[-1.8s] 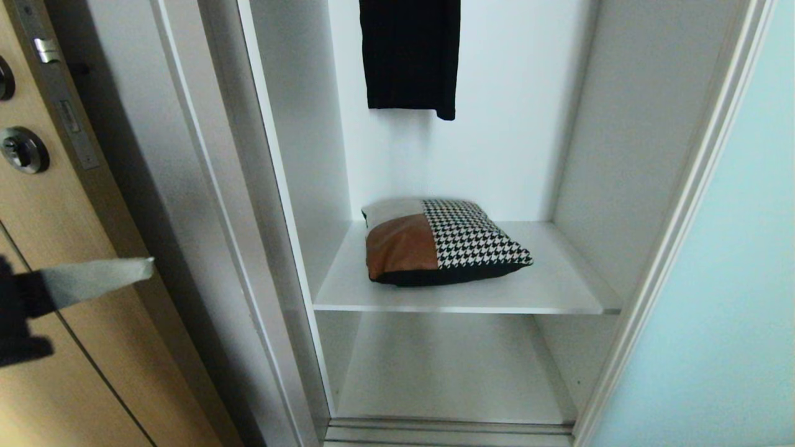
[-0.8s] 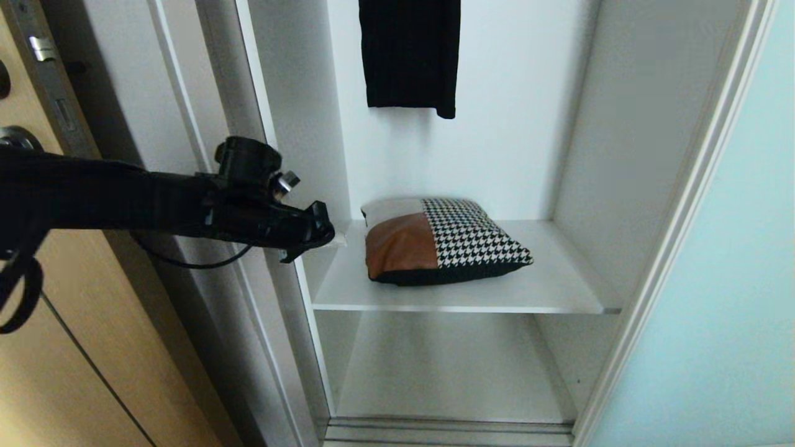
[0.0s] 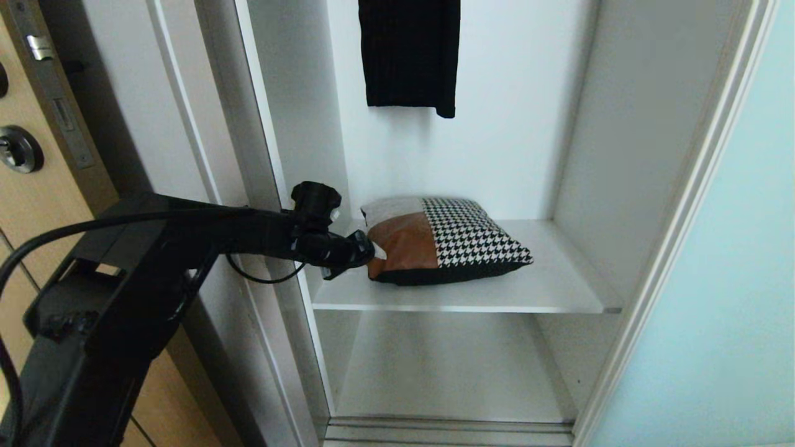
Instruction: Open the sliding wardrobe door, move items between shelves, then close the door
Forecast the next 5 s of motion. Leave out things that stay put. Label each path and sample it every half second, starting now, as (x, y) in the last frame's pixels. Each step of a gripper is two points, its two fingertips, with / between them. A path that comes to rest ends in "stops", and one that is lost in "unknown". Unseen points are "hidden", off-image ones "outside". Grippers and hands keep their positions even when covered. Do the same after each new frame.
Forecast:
brown and houndstooth patchwork cushion: (440, 242) (440, 242) (440, 242) (440, 242) (440, 242) (440, 242) (440, 243) (439, 247) (431, 257) (424, 261) (423, 266)
robot's left gripper: (354, 267)/(380, 251) (355, 273)/(384, 254) (362, 267)/(391, 249) (375, 271)/(403, 257) (371, 271)/(400, 258) (367, 263)/(392, 252) (382, 264)/(384, 264) (384, 278)/(386, 277) (360, 279)/(361, 279) (348, 289)/(350, 288) (347, 303)/(348, 302)

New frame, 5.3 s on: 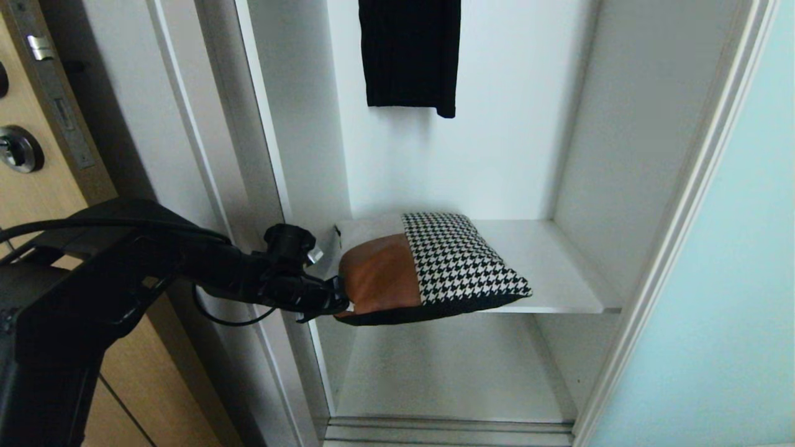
robot's left gripper: (346, 305)/(348, 304) (348, 311)/(350, 310) (346, 309)/(347, 308) (345, 312)/(347, 311) (345, 309)/(346, 309) (348, 312)/(349, 311) (353, 321)/(354, 320) stops
robot's right gripper: outside outside outside outside (736, 285)/(737, 285) (589, 265)/(590, 265) (538, 267)/(546, 270) (527, 271)/(552, 282) (510, 258)/(537, 271) (505, 262)/(532, 277) (504, 269)/(531, 287)

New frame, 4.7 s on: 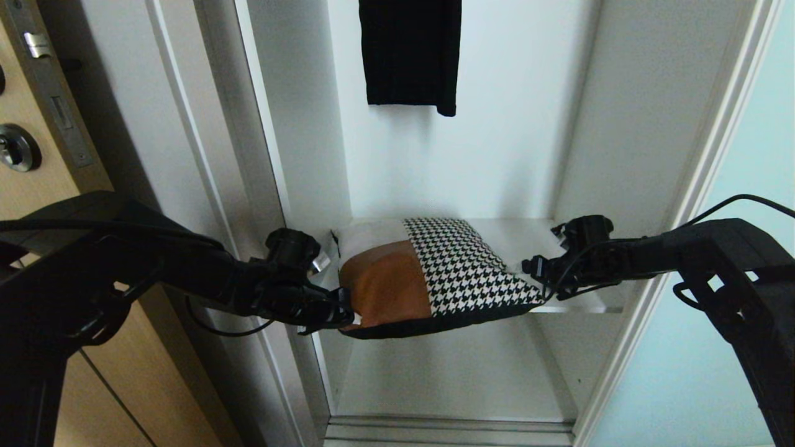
brown and houndstooth patchwork cushion: (429, 278) (429, 278) (429, 278) (428, 278) (427, 278) (434, 280) (446, 283) (464, 296) (477, 319) (487, 381) (491, 400)
robot's left gripper: (353, 317)/(354, 316) (353, 319)/(354, 318) (354, 317)/(356, 316) (354, 317)/(356, 316) (354, 314)/(355, 314) (349, 316)/(350, 315) (348, 304)/(349, 303) (337, 296)/(339, 296) (328, 287)/(330, 287) (342, 309)/(344, 309) (335, 332)/(338, 333)
robot's right gripper: (504, 267)/(532, 283) (507, 264)/(532, 284) (506, 263)/(530, 284) (504, 269)/(527, 288) (510, 284)/(511, 286) (514, 290)/(515, 291) (532, 287)/(533, 287) (565, 279)/(566, 280) (593, 291)/(594, 291) (628, 334)/(628, 334) (632, 358)/(632, 358)

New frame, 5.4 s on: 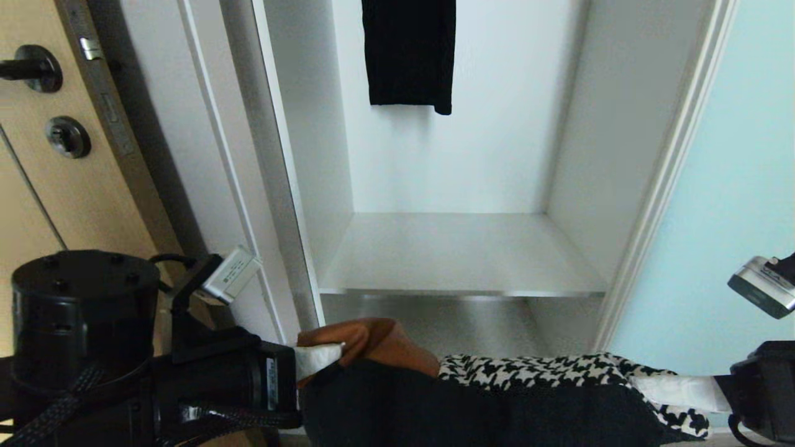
brown and houndstooth patchwork cushion: (489, 405) (496, 405) (495, 408) (494, 411) (492, 404) (494, 400) (494, 397) (495, 395) (496, 392) (495, 387) (489, 370)
robot's left gripper: (334, 341)/(336, 342) (334, 344)/(336, 345) (334, 347)/(337, 347) (335, 350)/(337, 351) (336, 352)/(338, 353) (339, 357)/(342, 358) (341, 357)/(344, 357) (344, 361)/(346, 362) (345, 363)/(347, 364) (348, 364)/(350, 365) (352, 337)/(354, 337)
robot's right gripper: (628, 369)/(628, 369) (636, 370)/(636, 370) (633, 373)/(633, 373) (631, 377)/(631, 378) (627, 370)/(627, 371) (621, 371)/(621, 371) (620, 371)/(620, 371) (619, 372)/(620, 372) (615, 371)/(616, 371) (613, 373)/(614, 373) (600, 355)/(600, 355)

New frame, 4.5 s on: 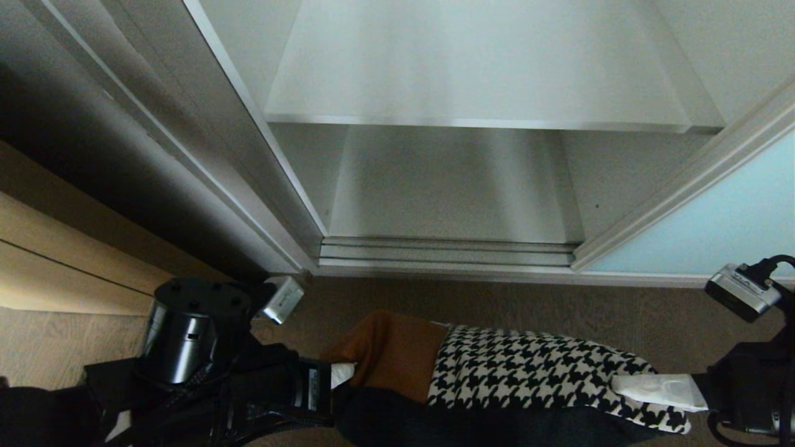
brown and houndstooth patchwork cushion: (496, 389) (490, 371) (466, 283) (451, 240) (443, 270) (445, 245) (451, 206) (455, 182) (446, 205) (440, 211) (435, 217)
robot's left gripper: (348, 364)/(350, 365) (352, 342)/(354, 342) (359, 256)/(361, 256) (368, 223)/(370, 222) (365, 282)/(367, 281) (368, 252)/(370, 252) (375, 187)/(377, 187) (371, 144)/(373, 144) (374, 244)/(375, 244) (364, 272)/(365, 272) (363, 264)/(365, 264)
robot's right gripper: (613, 373)/(614, 373) (602, 360)/(602, 360) (563, 257)/(563, 258) (530, 218)/(531, 218) (517, 269)/(518, 270) (524, 236)/(524, 236) (533, 171)/(534, 172) (547, 142)/(547, 143) (518, 222)/(519, 223) (514, 245)/(515, 246) (512, 249)/(513, 250)

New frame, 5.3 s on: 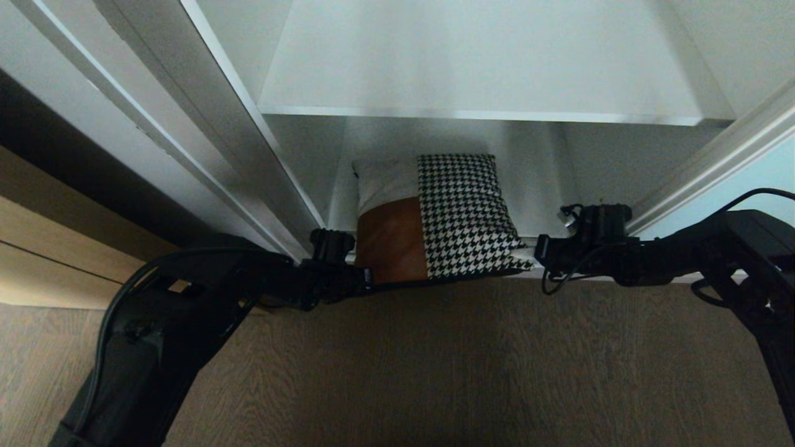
robot's left gripper: (361, 278)/(363, 278) (359, 268)/(361, 268) (357, 275)/(358, 275) (358, 270)/(359, 270) (359, 269)/(360, 269) (357, 269)/(359, 269) (351, 256)/(353, 256) (351, 259)/(353, 259) (341, 258)/(361, 256) (342, 266)/(374, 263) (346, 264)/(382, 261)
robot's right gripper: (513, 249)/(514, 250) (516, 248)/(517, 249) (517, 250)/(518, 250) (518, 252)/(519, 252) (518, 254)/(518, 255) (517, 254)/(518, 255) (516, 257)/(517, 258) (514, 261)/(515, 261) (514, 262)/(515, 263) (510, 265)/(514, 268) (505, 258)/(522, 268)

